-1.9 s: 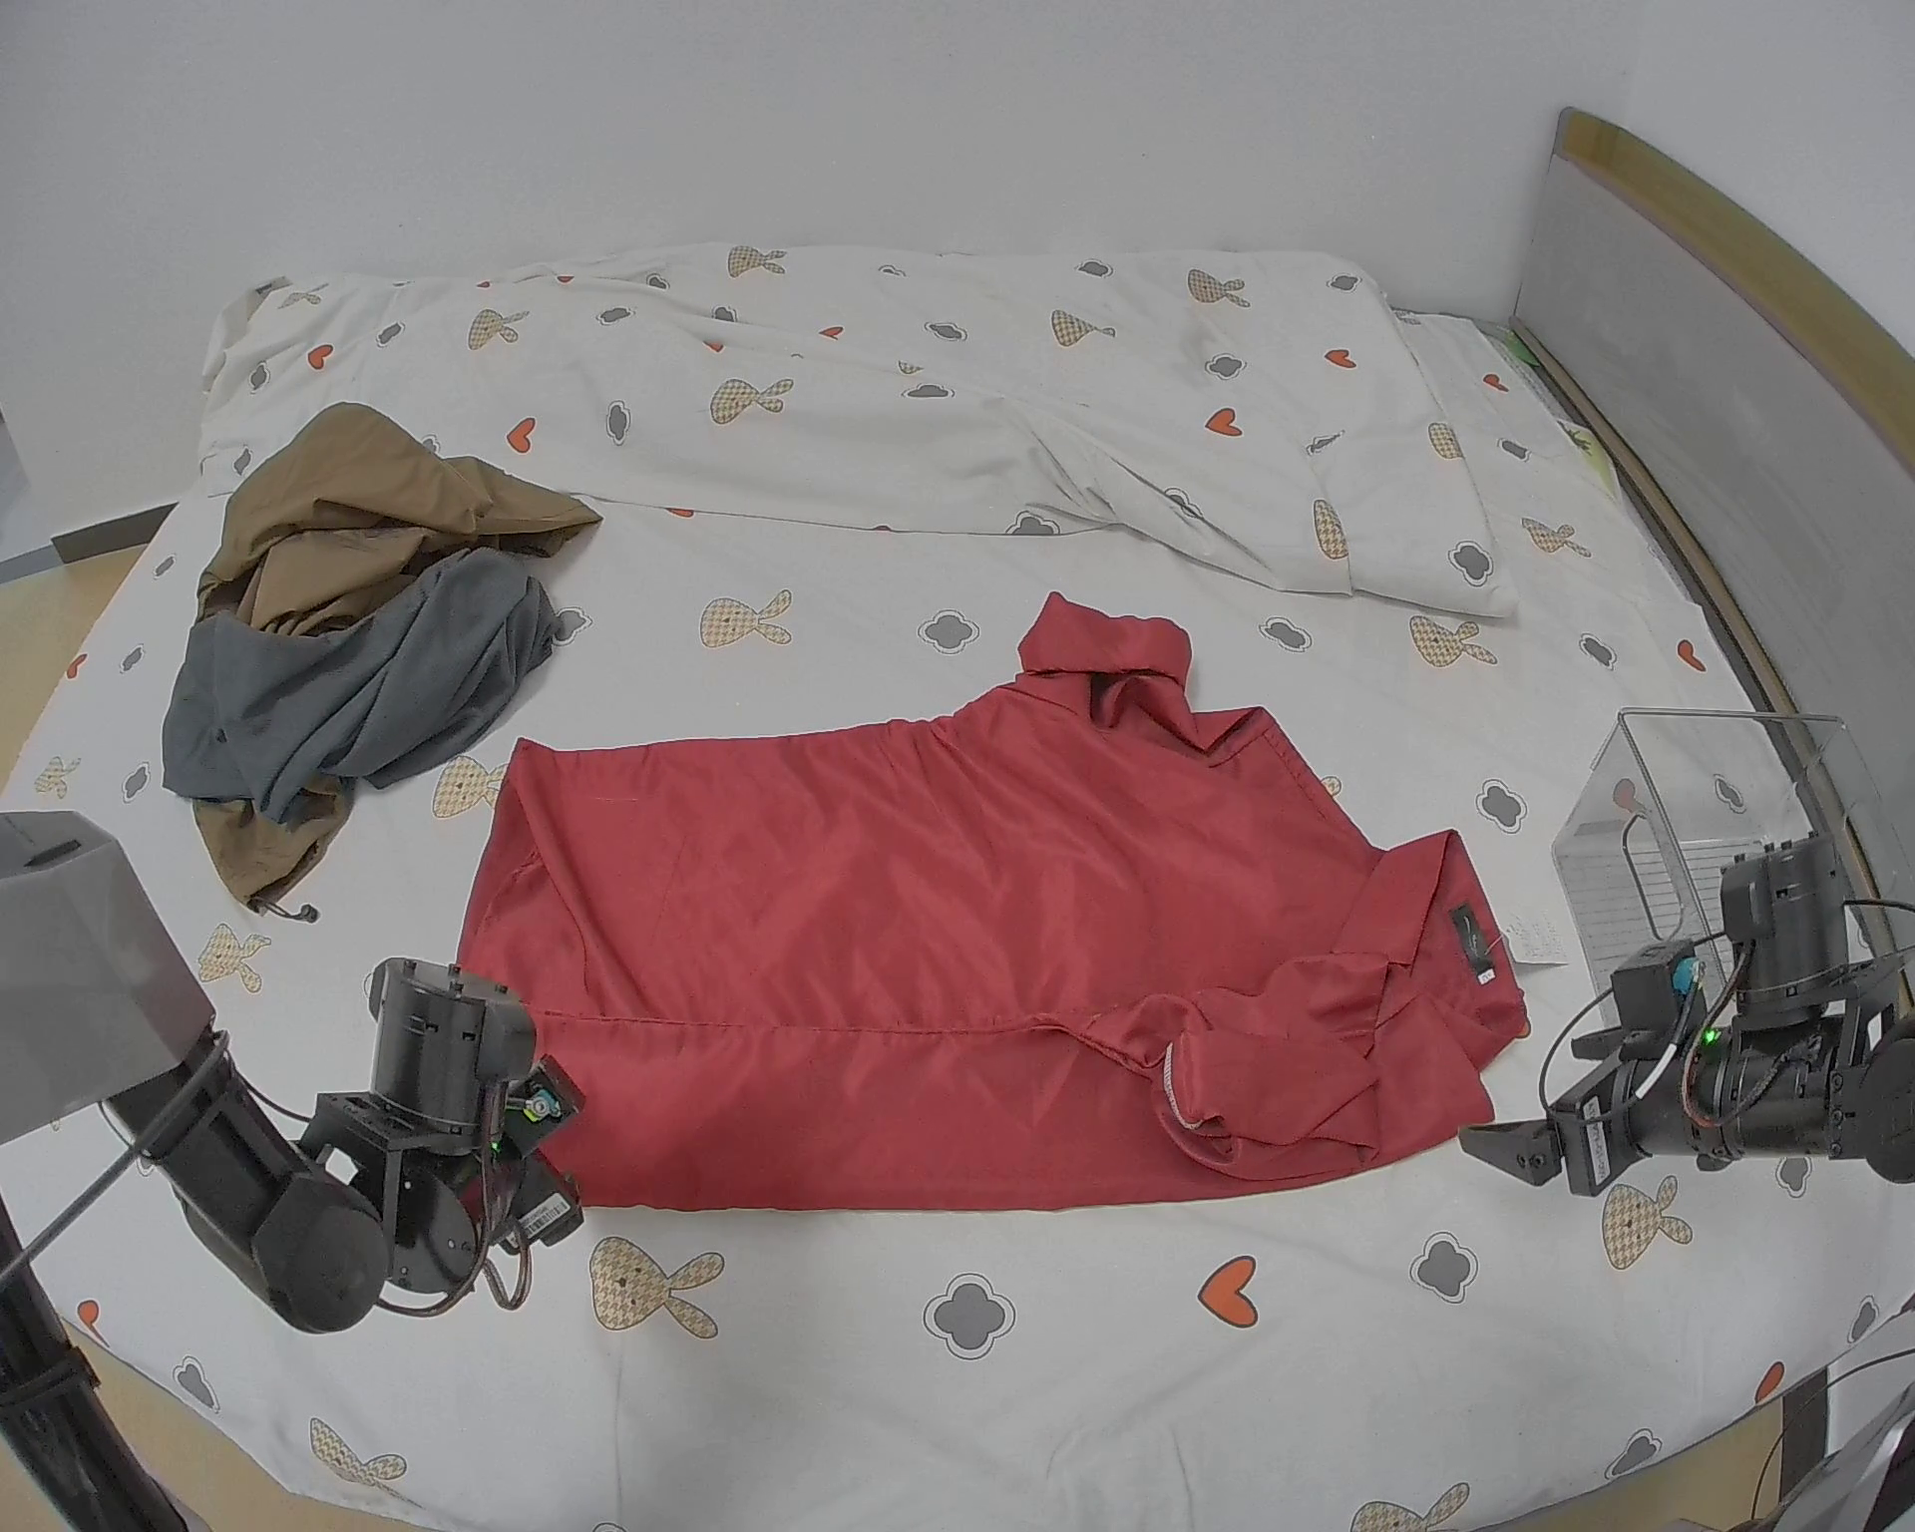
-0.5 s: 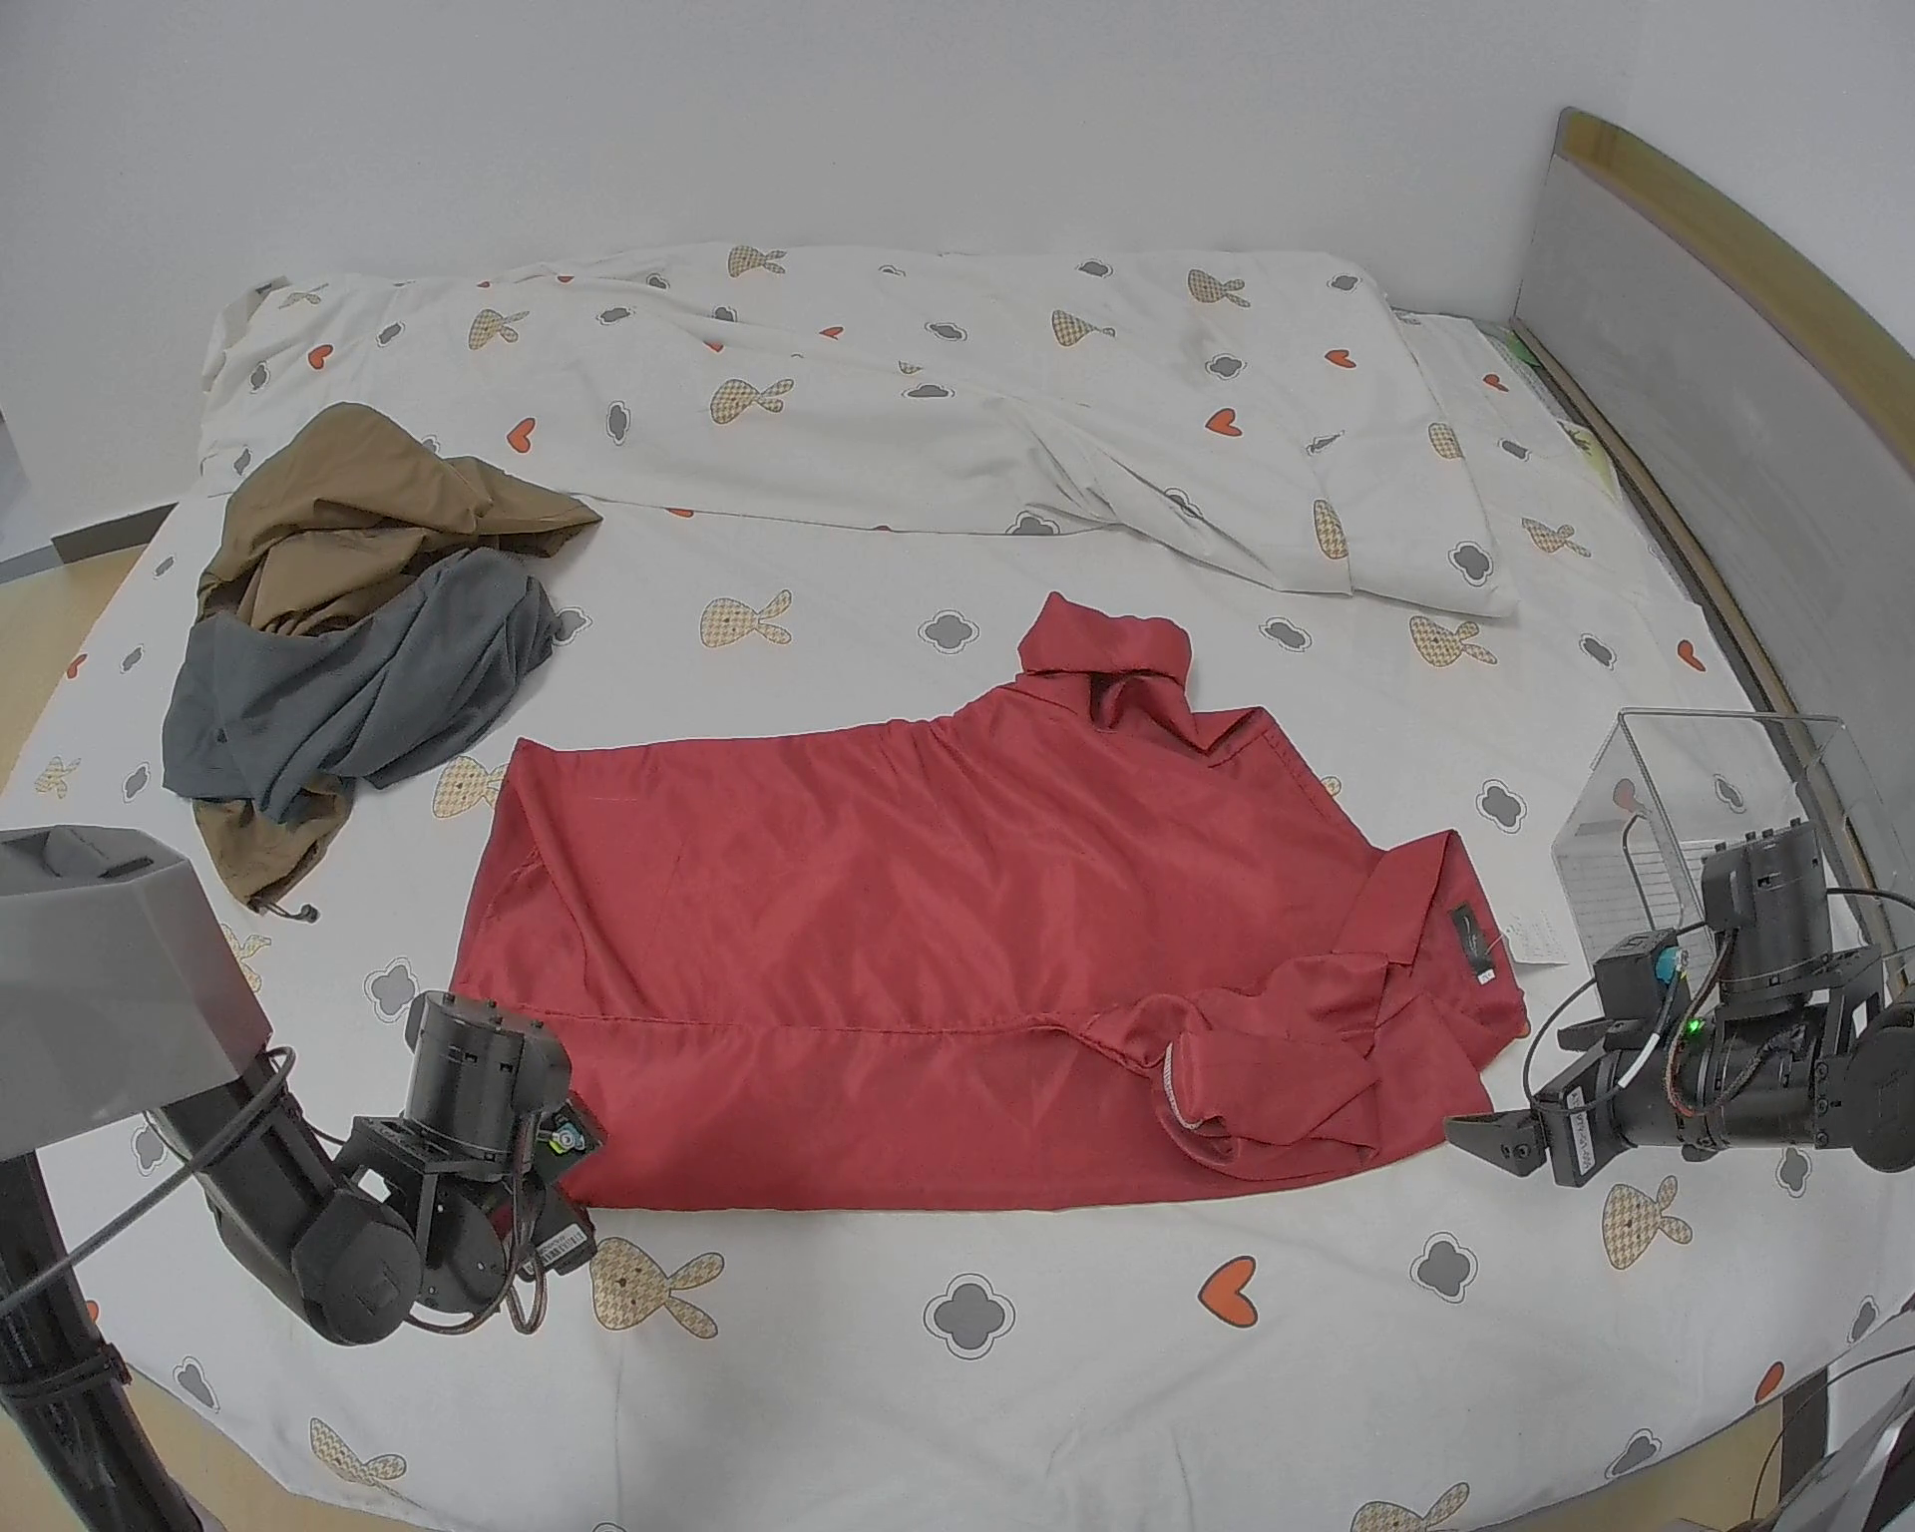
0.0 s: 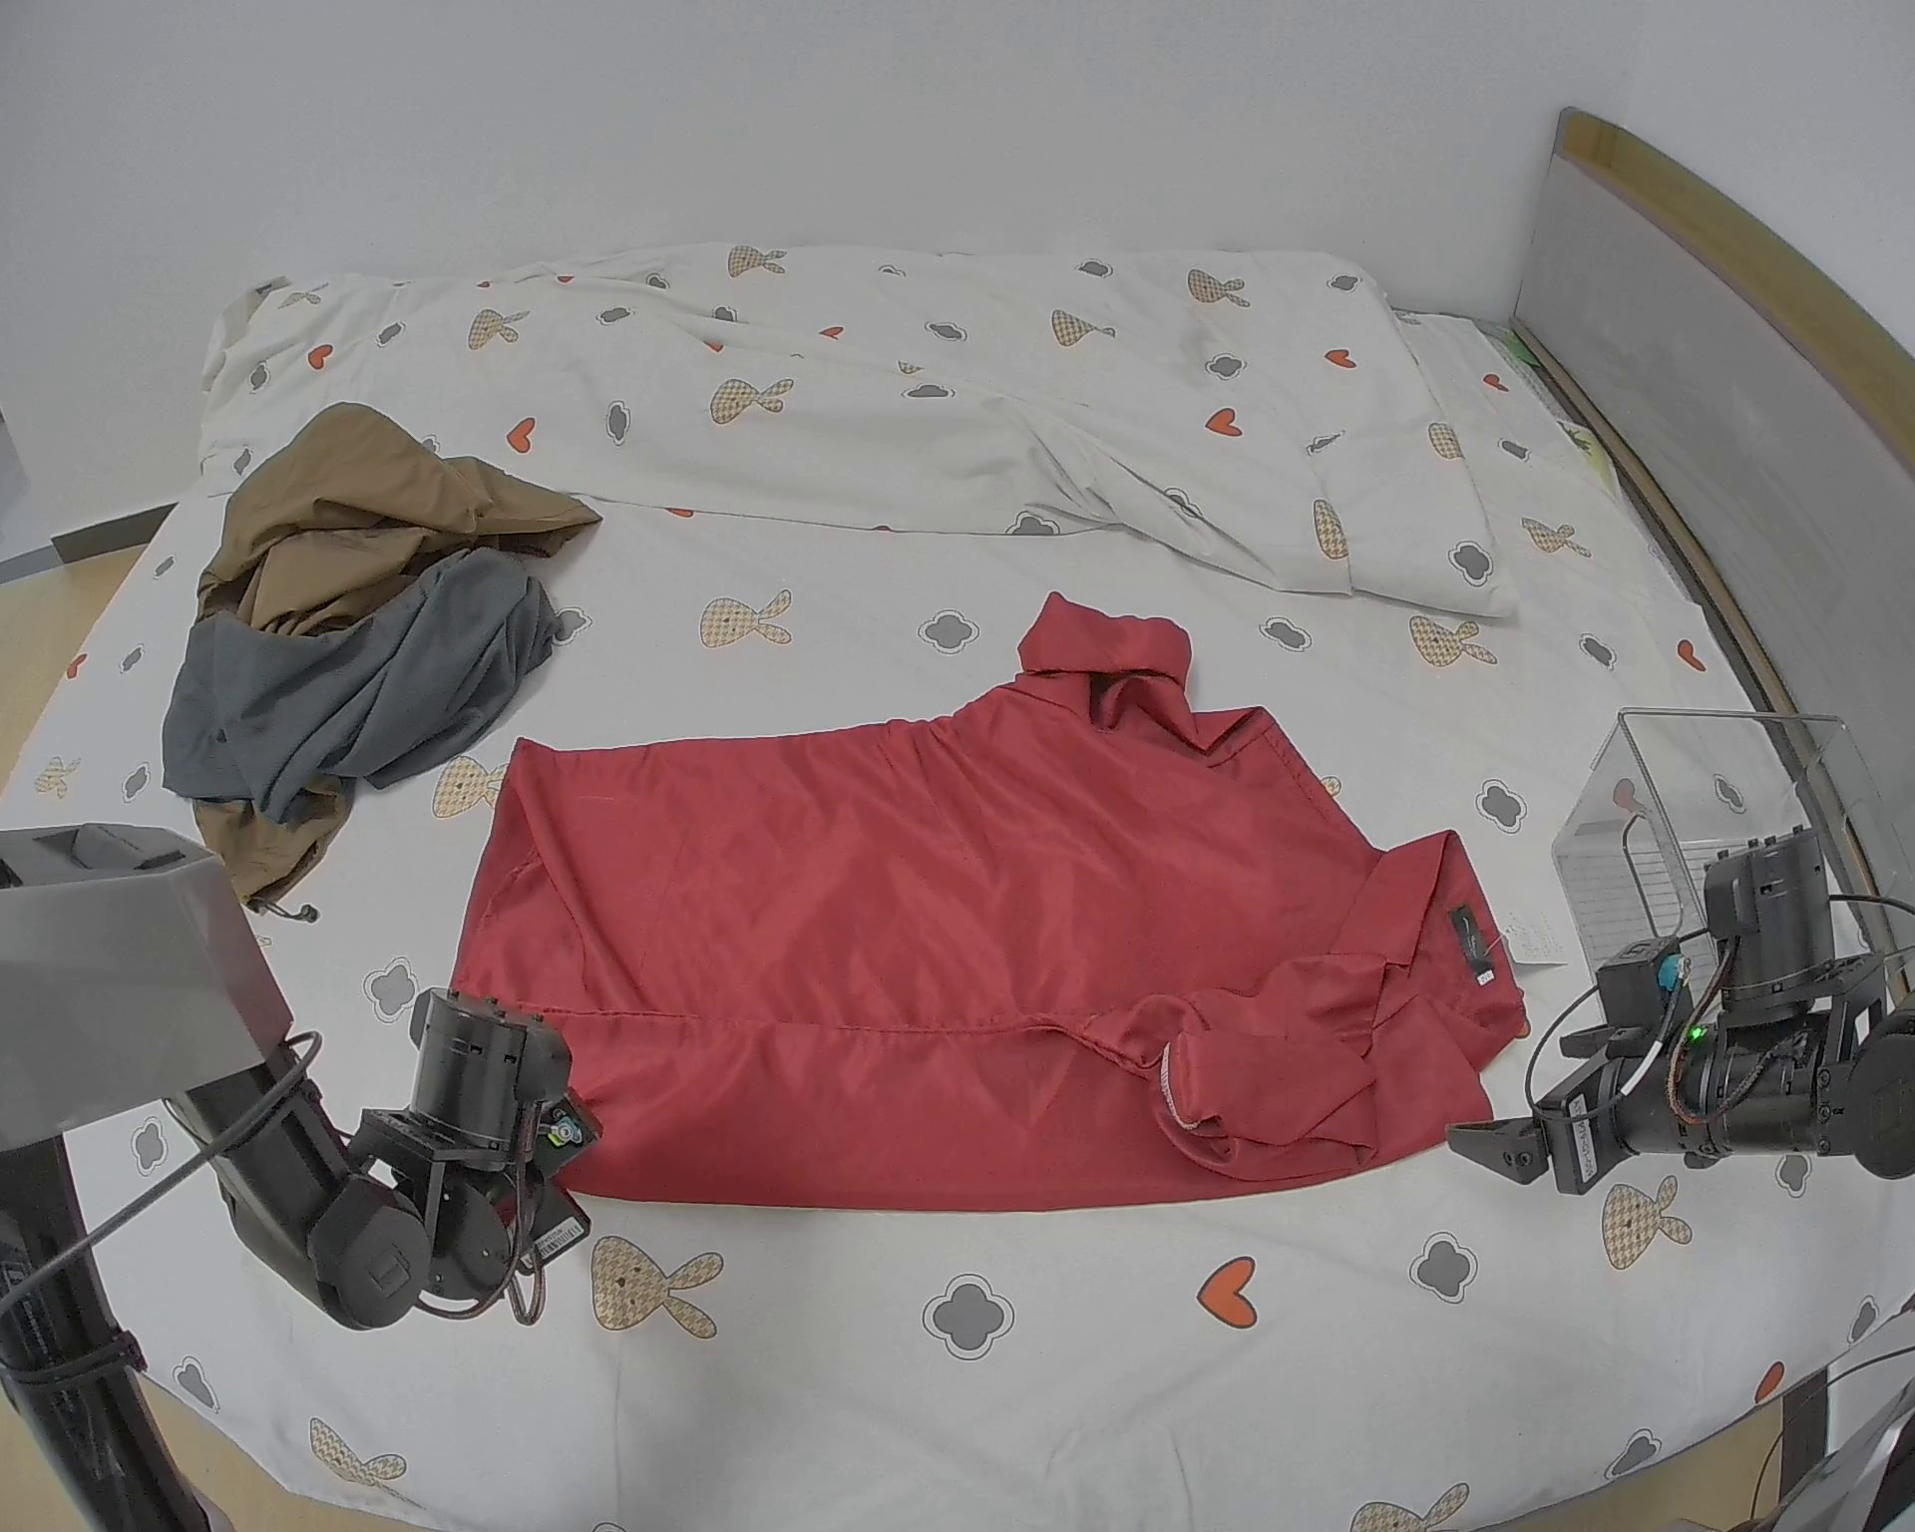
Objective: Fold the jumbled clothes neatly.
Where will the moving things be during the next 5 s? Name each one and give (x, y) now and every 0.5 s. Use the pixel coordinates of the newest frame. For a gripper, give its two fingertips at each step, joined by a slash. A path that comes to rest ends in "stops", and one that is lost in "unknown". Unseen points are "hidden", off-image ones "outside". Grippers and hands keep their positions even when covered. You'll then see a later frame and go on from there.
robot's left gripper: (521, 1120)/(539, 1144) (516, 1131)/(521, 1138) (515, 1130)/(520, 1137) (513, 1124)/(518, 1131) (507, 1132)/(512, 1139) (504, 1130)/(509, 1137) (500, 1135)/(506, 1141) (494, 1160)/(499, 1167) (473, 1213)/(479, 1221) (463, 1246)/(468, 1254) (500, 1199)/(506, 1206)
robot's right gripper: (1453, 1119)/(1568, 1037) (1447, 1158)/(1569, 1068) (1382, 1168)/(1511, 1081) (1343, 1211)/(1471, 1118) (1322, 1165)/(1451, 1079) (1304, 1156)/(1432, 1070) (1353, 1126)/(1380, 1107) (1369, 1144)/(1378, 1138) (1388, 1196)/(1397, 1189) (1397, 1246)/(1406, 1238) (1381, 1225)/(1389, 1217)

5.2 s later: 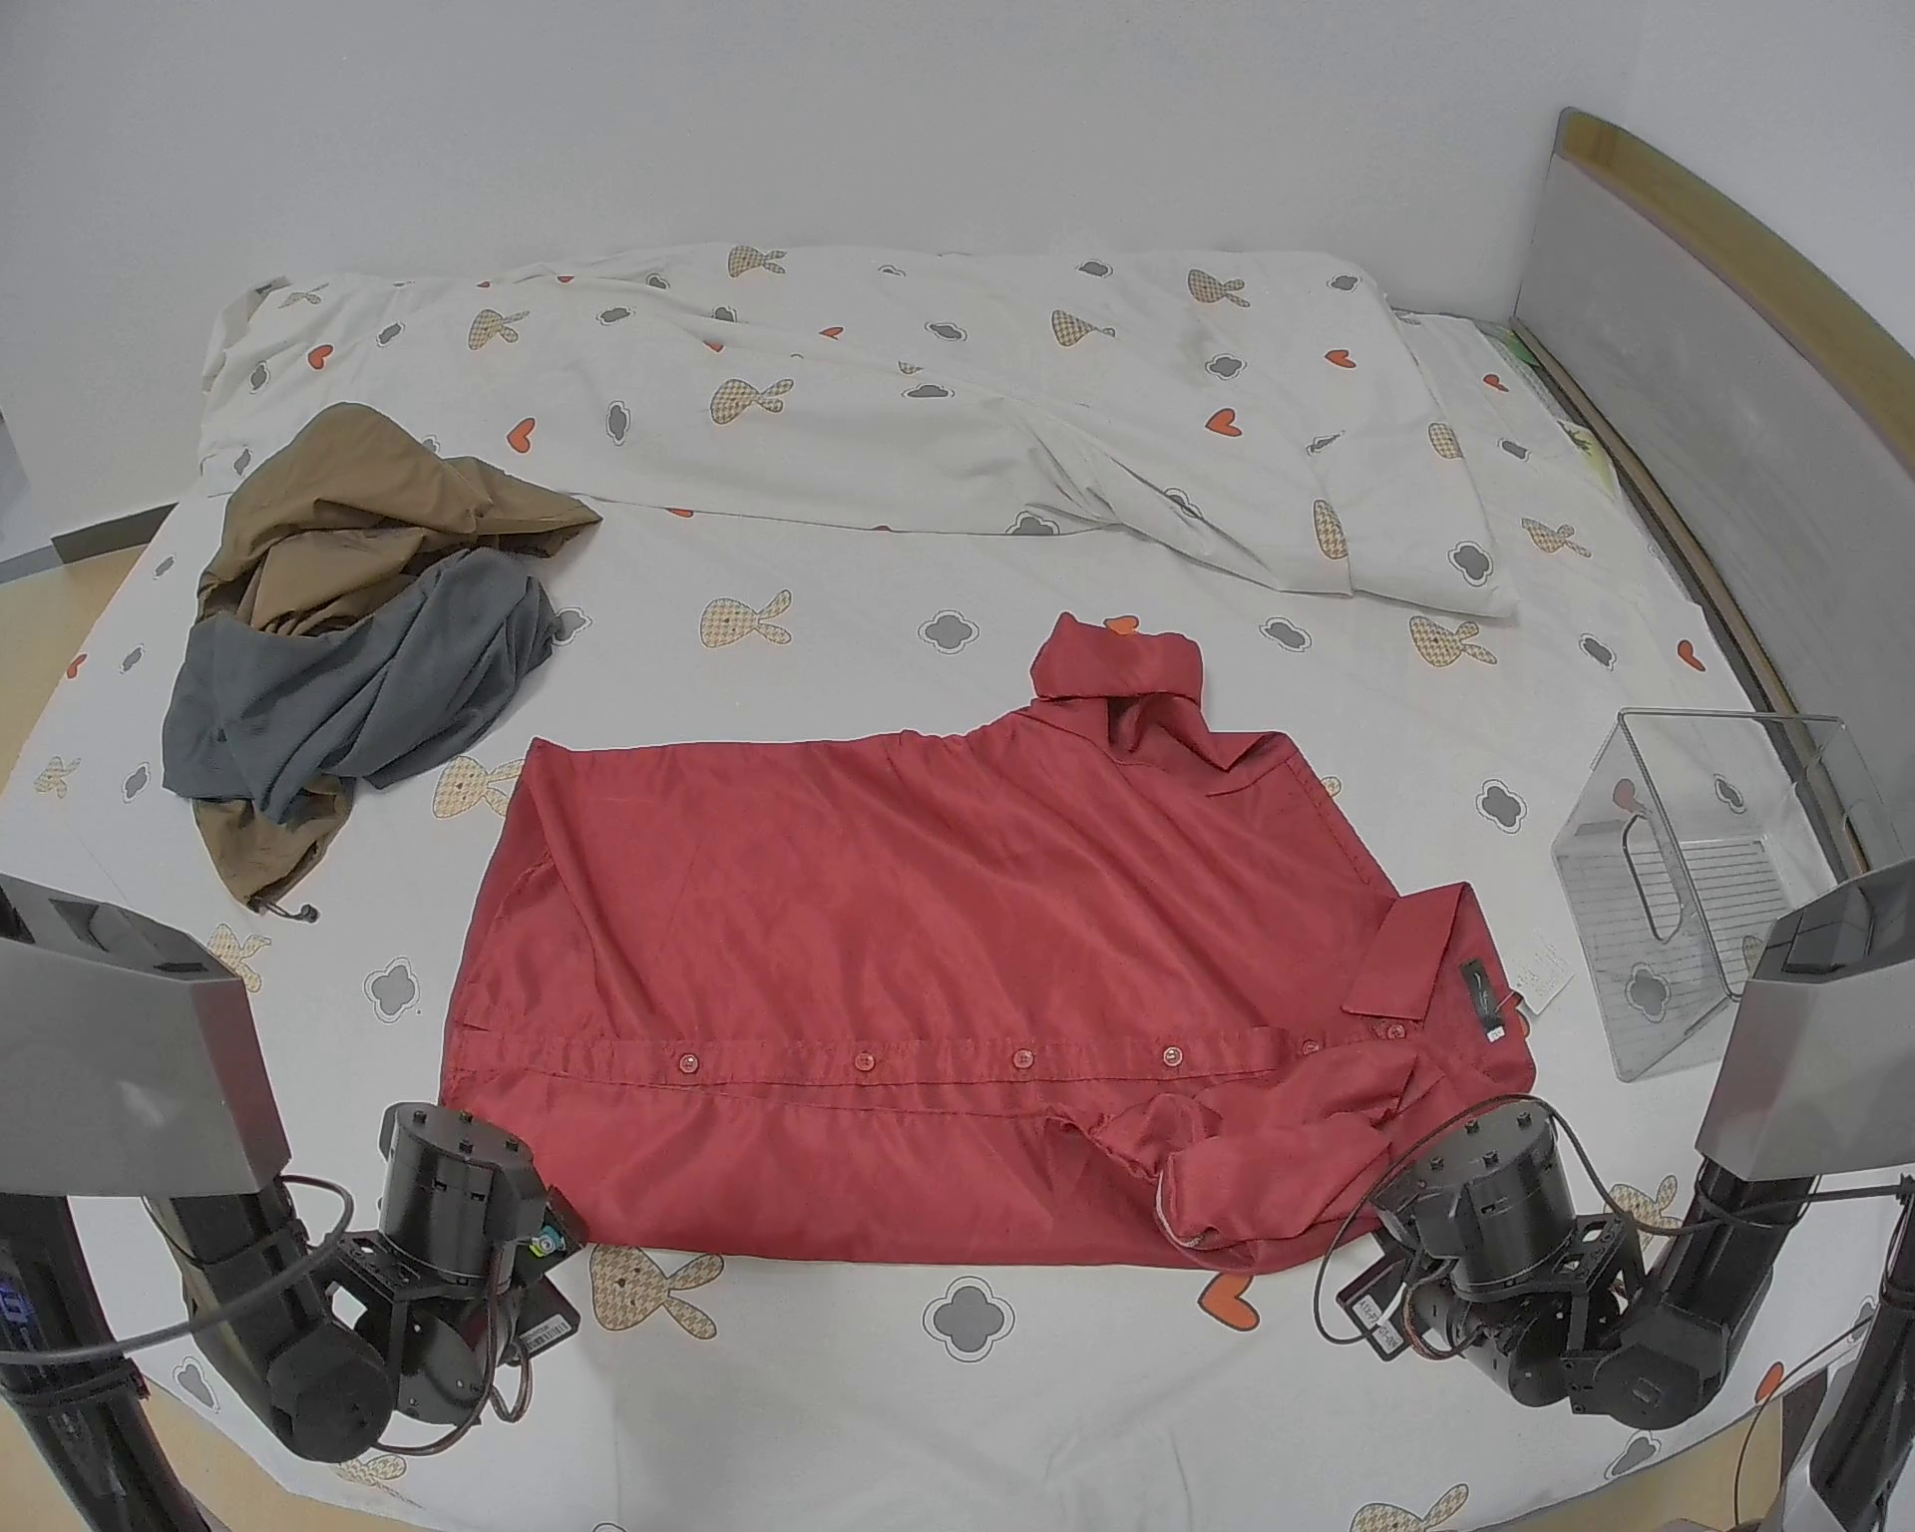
robot's left gripper: (516, 1204)/(521, 1211) (476, 1177)/(559, 1290) (470, 1112)/(562, 1239) (462, 1053)/(552, 1176) (501, 1134)/(505, 1140) (479, 1195)/(483, 1201) (477, 1234)/(481, 1240) stops
robot's right gripper: (1375, 1210)/(1384, 1202) (1367, 1199)/(1375, 1192) (1366, 1199)/(1375, 1192) (1367, 1202)/(1375, 1195) (1366, 1203)/(1374, 1196) (1379, 1226)/(1388, 1219) (1386, 1295)/(1395, 1287) (1380, 1251)/(1389, 1243) (1337, 1205)/(1468, 1117) (1370, 1180)/(1491, 1108) (1428, 1078)/(1514, 1047)

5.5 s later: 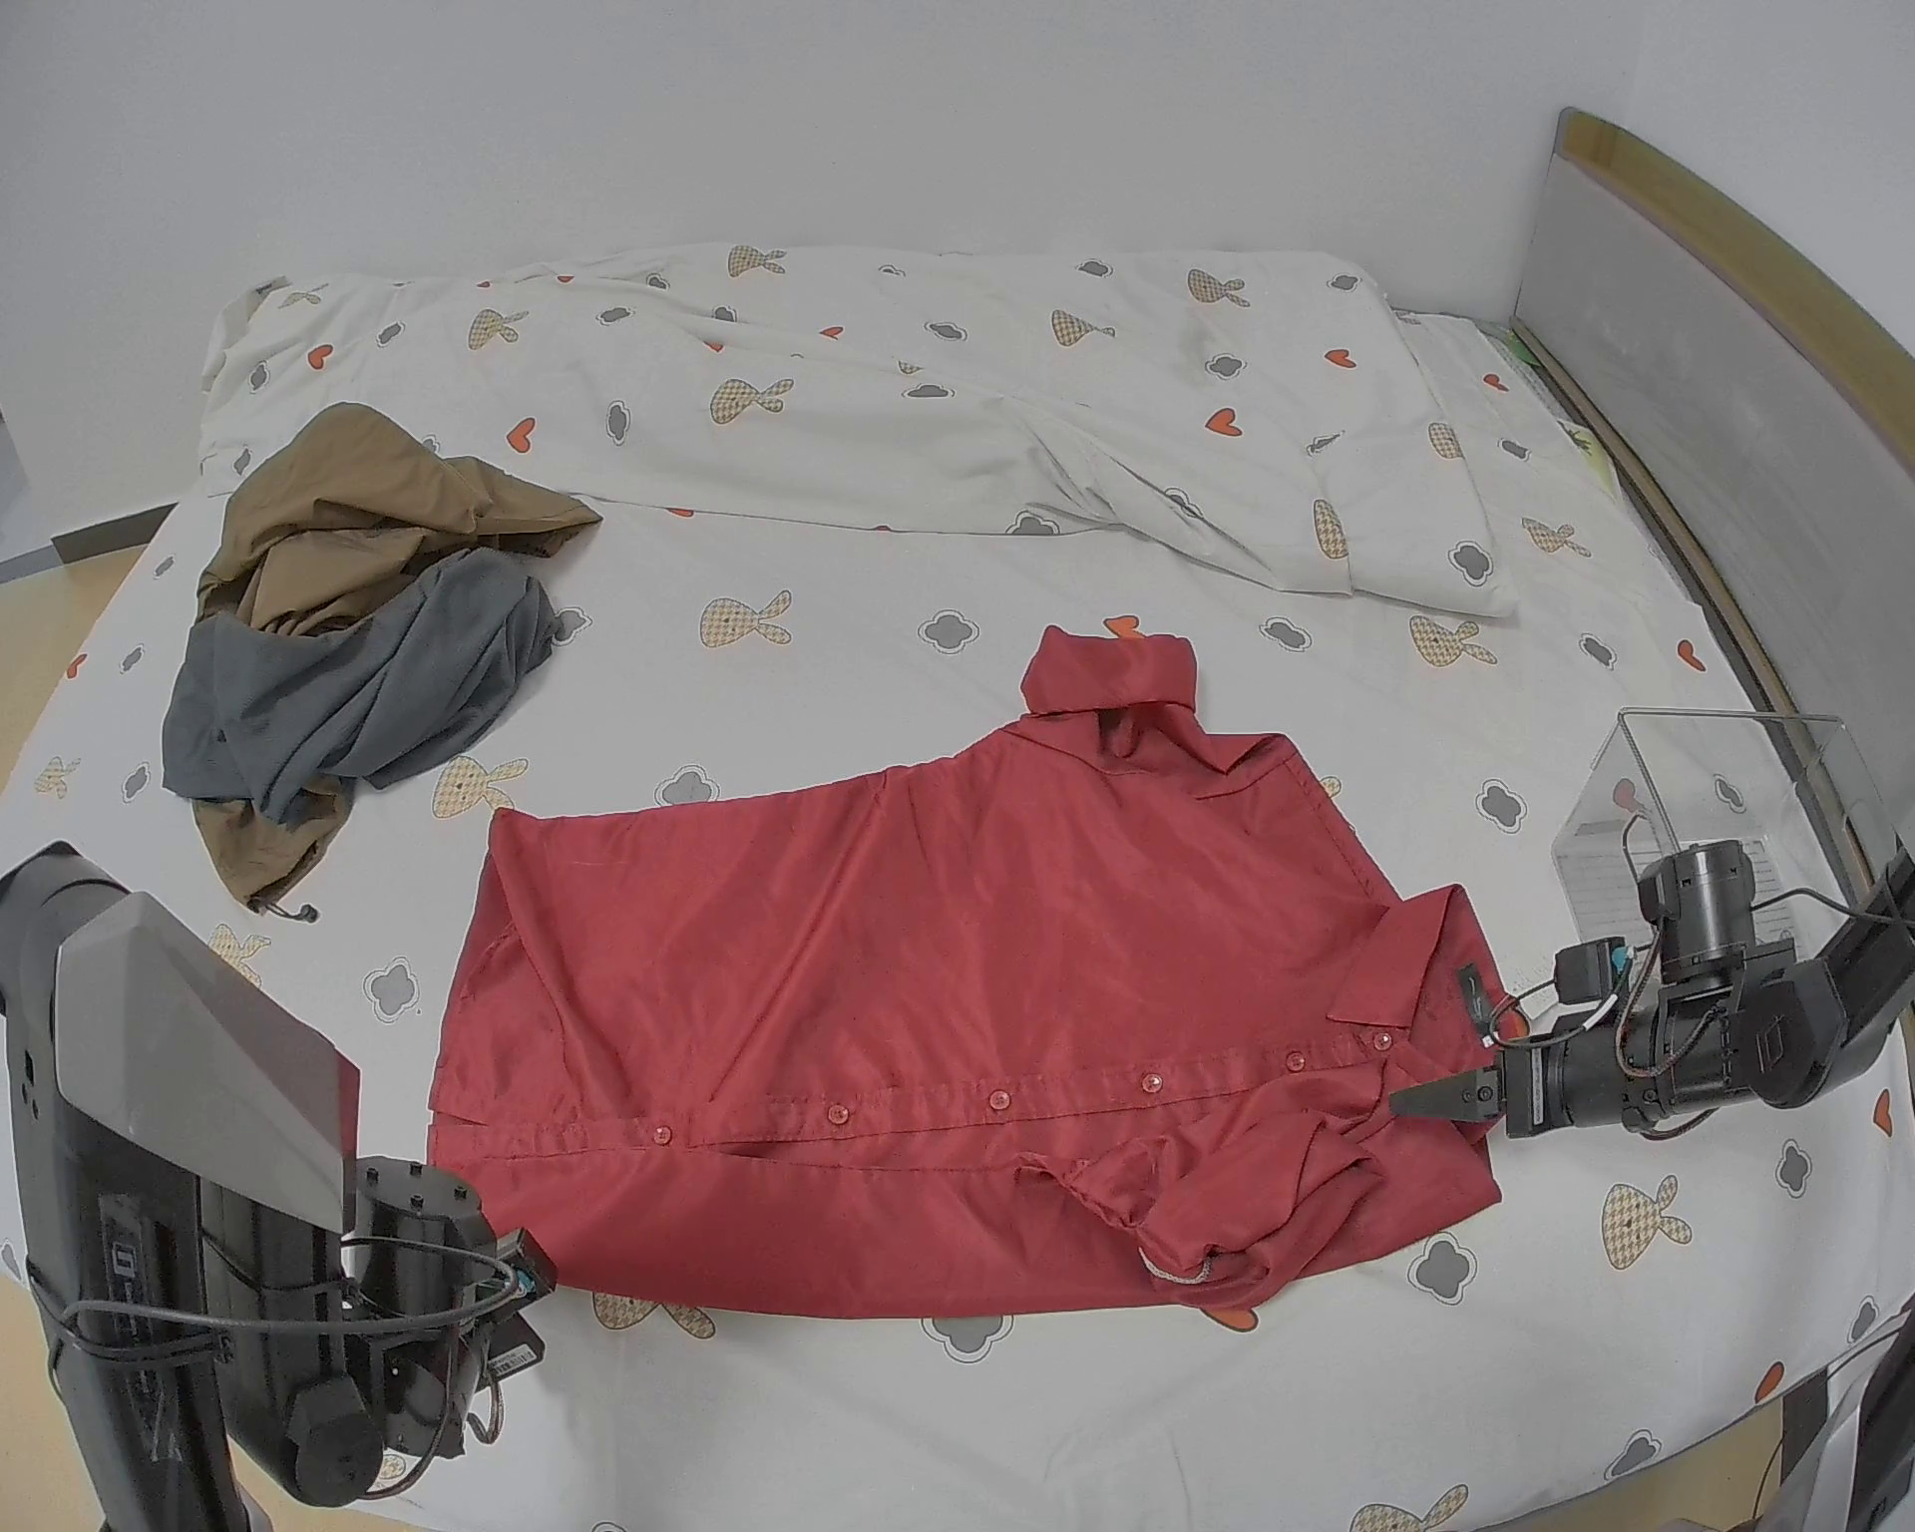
robot's right gripper: (1394, 1088)/(1479, 1072) (1365, 1112)/(1446, 1097) (1412, 1082)/(1493, 1069) (1398, 1127)/(1480, 1113) (1374, 1109)/(1456, 1102) (1336, 1117)/(1416, 1111) (1312, 1128)/(1385, 1124) (1318, 1120)/(1360, 1118) (1359, 1091)/(1363, 1091) (1397, 1028)/(1401, 1028) (1377, 1008)/(1405, 1011)

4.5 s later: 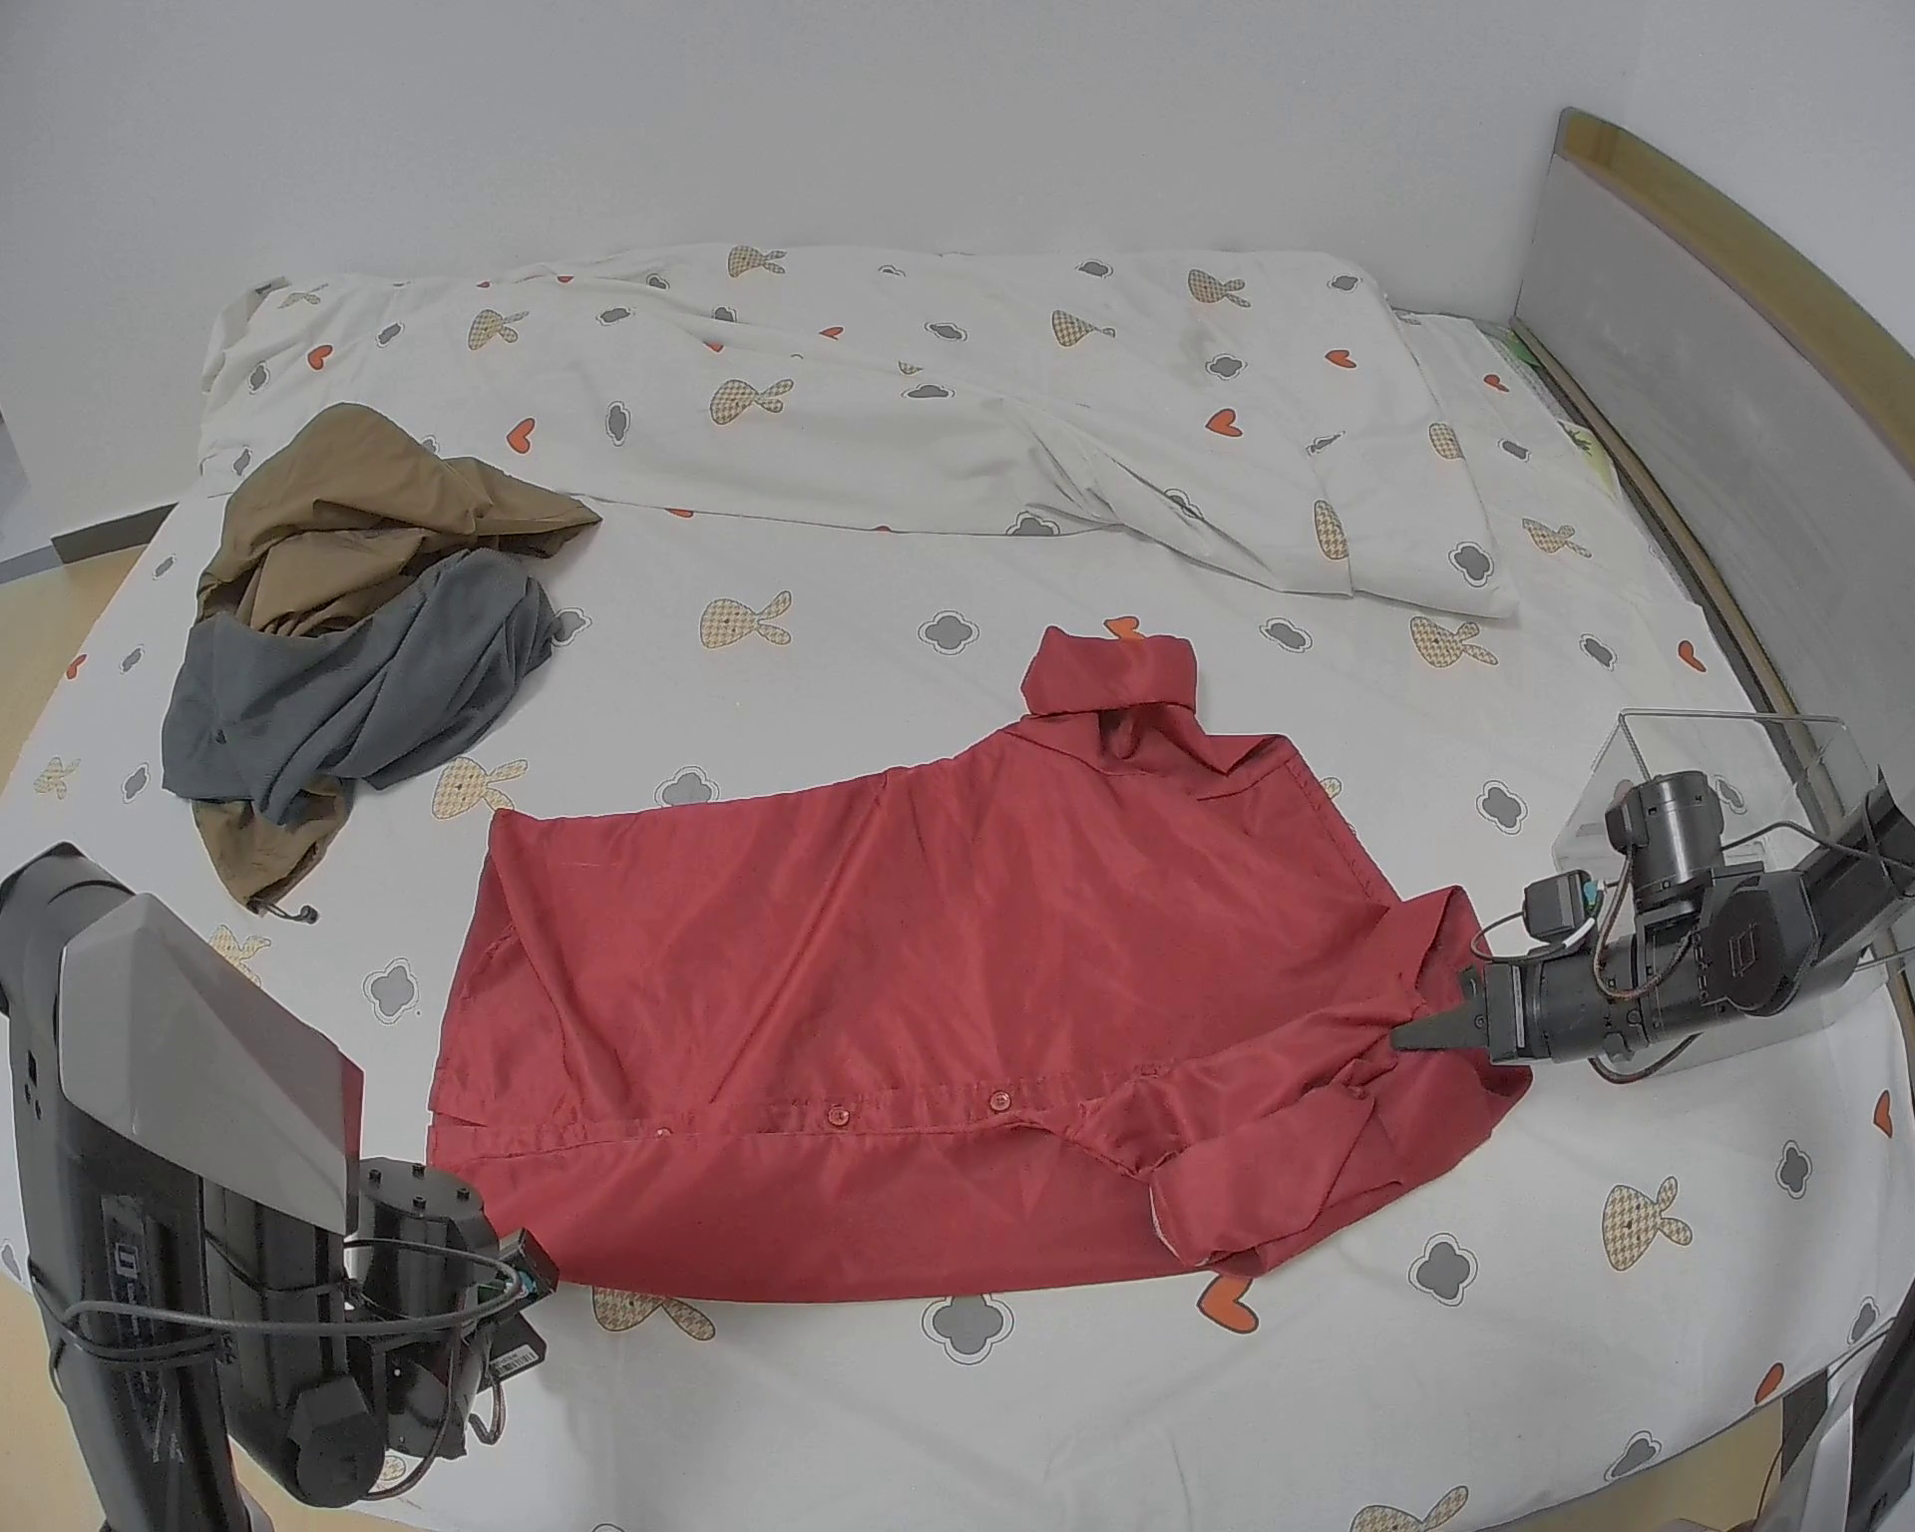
red button-up shirt: (978, 1014) (978, 1013) (978, 1012) (978, 1011) (978, 1011) (978, 1011) (978, 1011) (976, 1013) (975, 1034) (972, 1093) (971, 1110)
robot's left gripper: (482, 1231)/(486, 1238) (482, 1233)/(487, 1239) (483, 1233)/(487, 1239) (482, 1232)/(486, 1238) (479, 1230)/(484, 1236) (479, 1230)/(483, 1236) (478, 1231)/(483, 1237) (478, 1231)/(483, 1237) (462, 1267)/(466, 1274) (454, 1300)/(457, 1307) (445, 1308)/(450, 1316)
robot's right gripper: (1397, 1028)/(1401, 1028) (1377, 1008)/(1405, 1011) (1402, 974)/(1469, 1022) (1362, 1087)/(1464, 1168) (1282, 1158)/(1396, 1236) (1264, 1109)/(1365, 1189) (1268, 1145)/(1361, 1214) (1306, 1167)/(1316, 1175) (1338, 1187)/(1349, 1195) (1370, 1300)/(1382, 1306) (1344, 1339)/(1356, 1343)

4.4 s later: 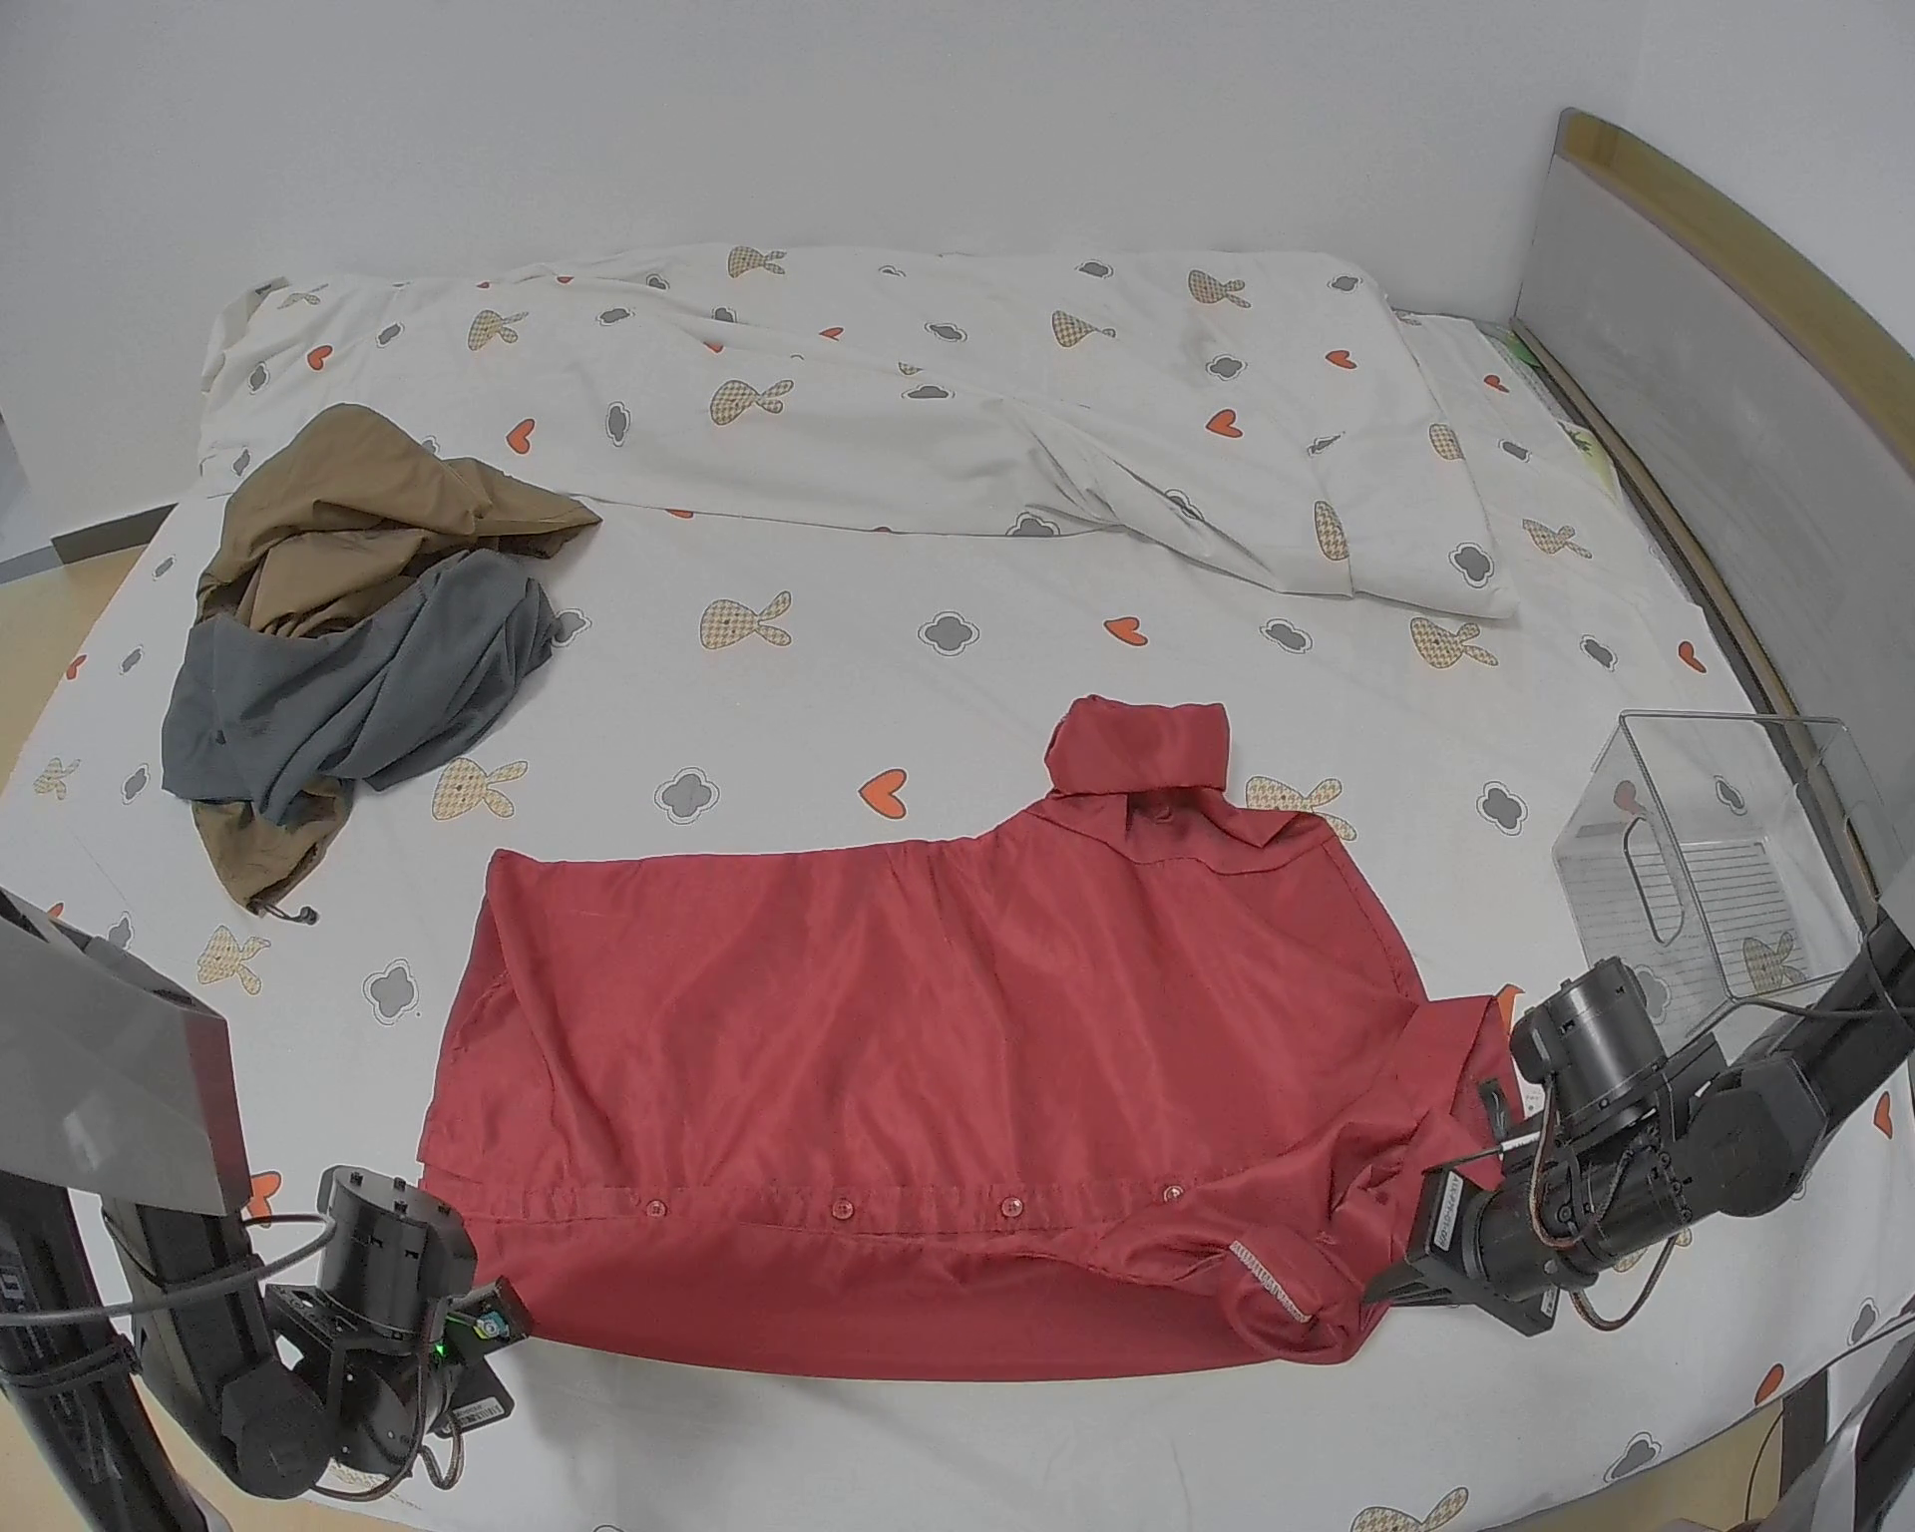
red button-up shirt: (972, 1089) (971, 1107) (970, 1124) stops
robot's left gripper: (456, 1291)/(460, 1298) (445, 1308)/(449, 1315) (403, 1249)/(482, 1389) (368, 1190)/(463, 1338) (311, 1128)/(419, 1281) (200, 983)/(359, 1056) (204, 937)/(370, 938) (279, 963)/(430, 900) (232, 847)/(377, 835) (362, 1067)/(486, 1056) (424, 1314)/(535, 1330)
robot's right gripper: (1369, 1283)/(1380, 1290) (1346, 1335)/(1358, 1340) (1294, 1312)/(1416, 1361) (1353, 1247)/(1470, 1299) (1288, 1212)/(1409, 1260) (1234, 1319)/(1363, 1336) (1252, 1293)/(1360, 1291) (1351, 1308)/(1442, 1299) (1445, 1137)/(1503, 1156) (1464, 1084)/(1514, 1112) (1458, 1103)/(1504, 1137)

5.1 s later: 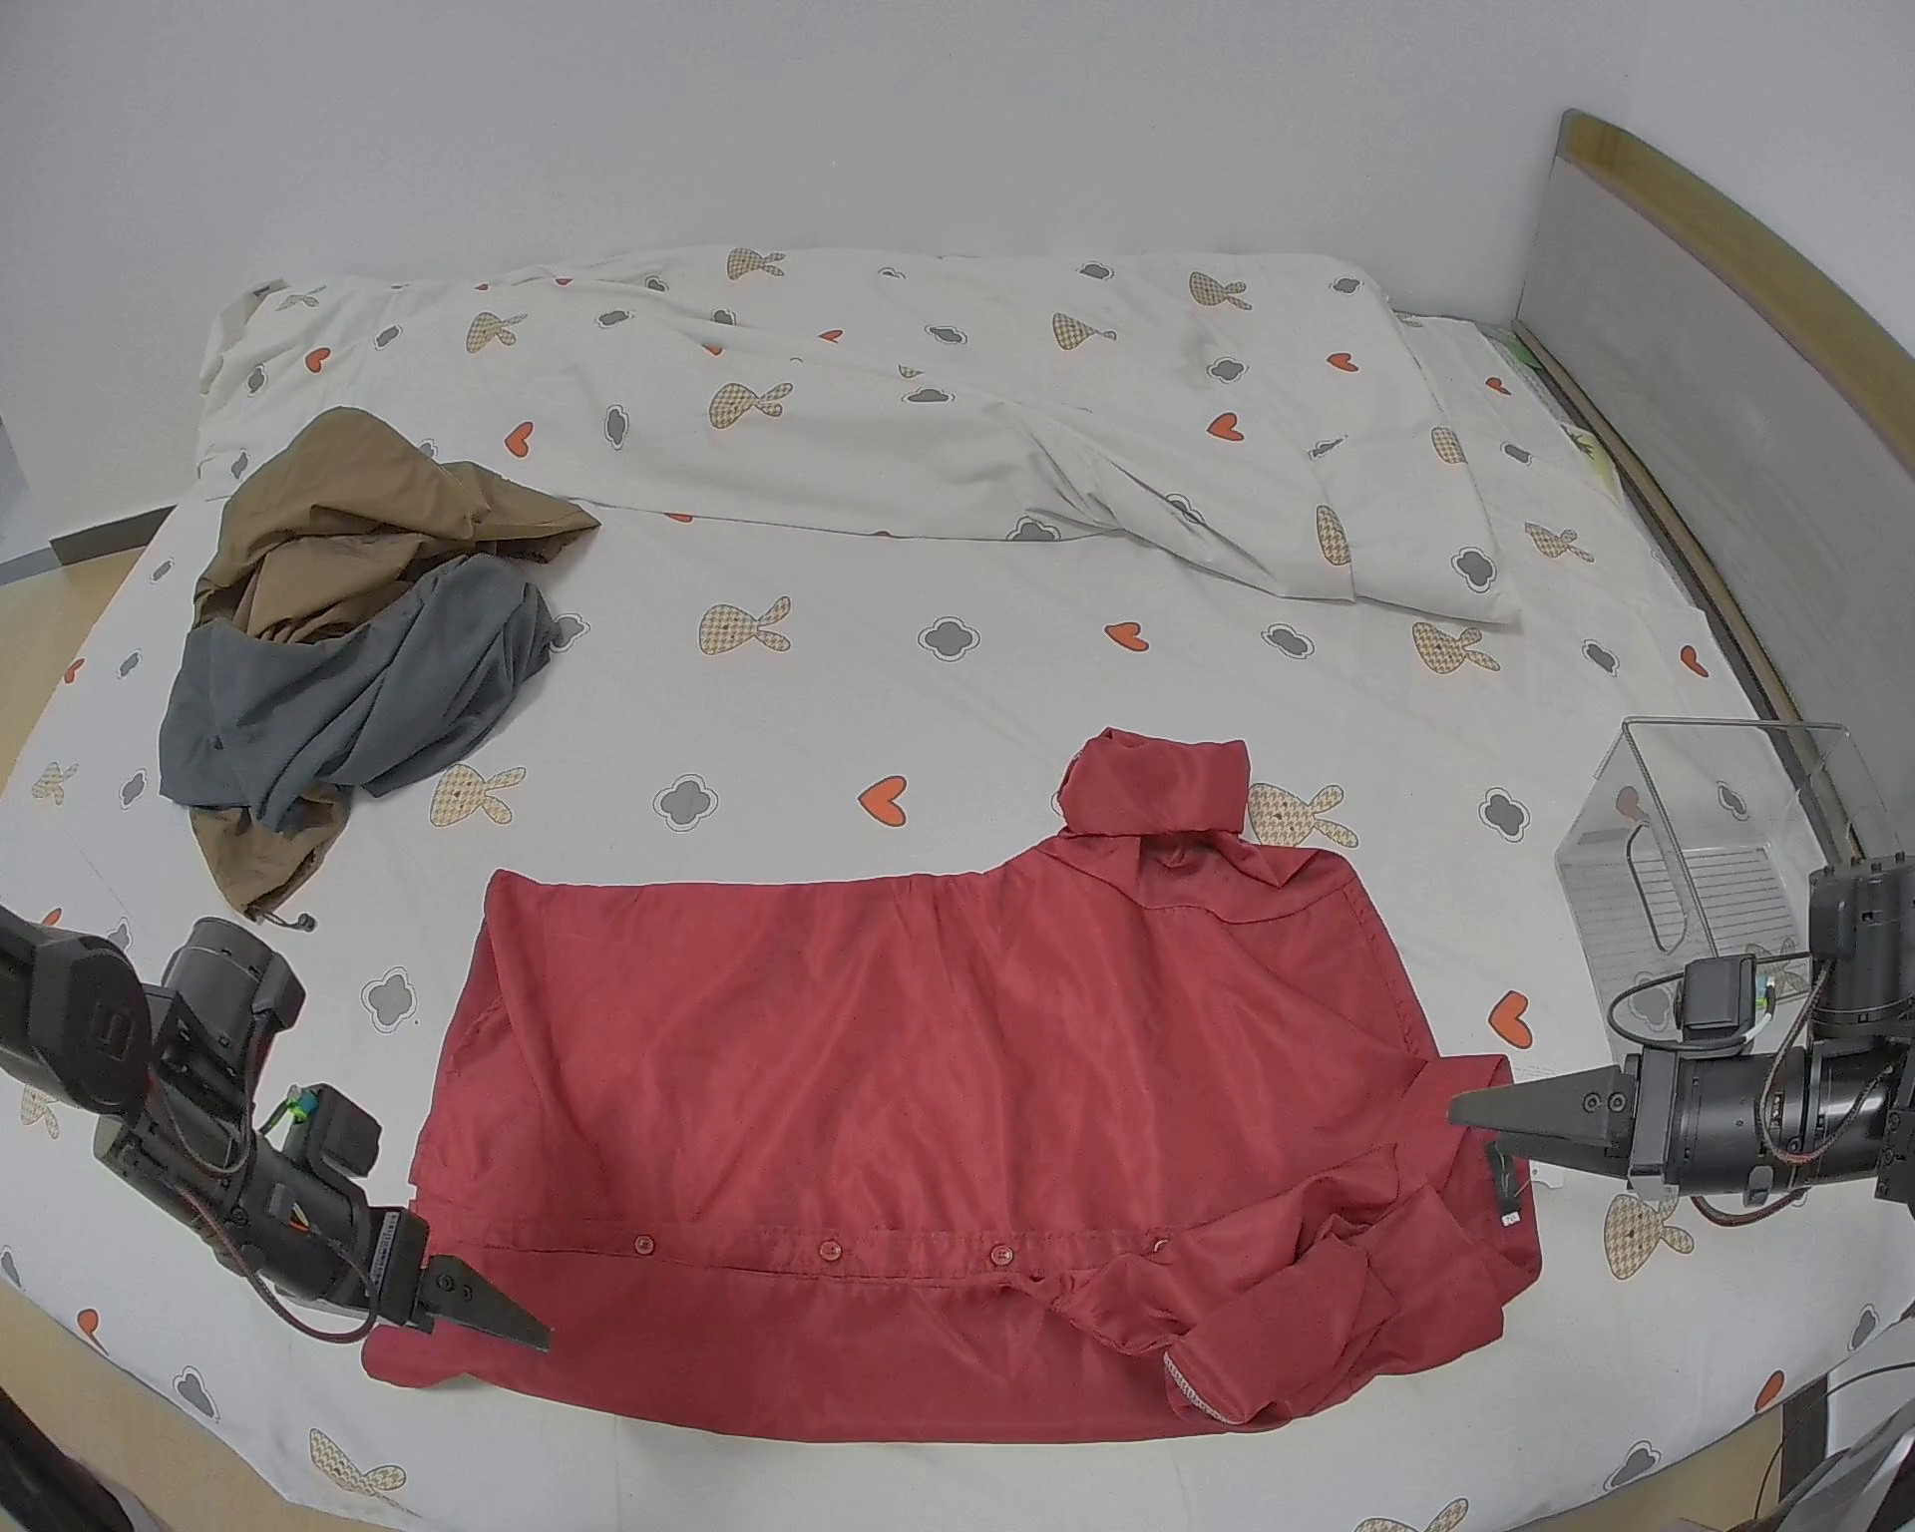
robot's left gripper: (439, 1312)/(549, 1326) (442, 1260)/(544, 1259) (413, 1229)/(509, 1218) (442, 1245)/(523, 1238) (464, 1227)/(468, 1227) (421, 1181)/(426, 1180) (381, 1187)/(468, 1180) (453, 1220)/(557, 1243) (516, 1325)/(628, 1364) (517, 1351)/(631, 1395) (501, 1314)/(620, 1347)
robot's right gripper: (1456, 1103)/(1503, 1137) (1455, 1102)/(1502, 1137) (1451, 1108)/(1498, 1142) (1451, 1108)/(1499, 1142) (1453, 1105)/(1500, 1140) (1452, 1107)/(1499, 1141) (1452, 1106)/(1499, 1141) (1343, 1169)/(1407, 1200) (1180, 1200)/(1270, 1227) (1176, 1097)/(1273, 1133) (1219, 999)/(1316, 1058)

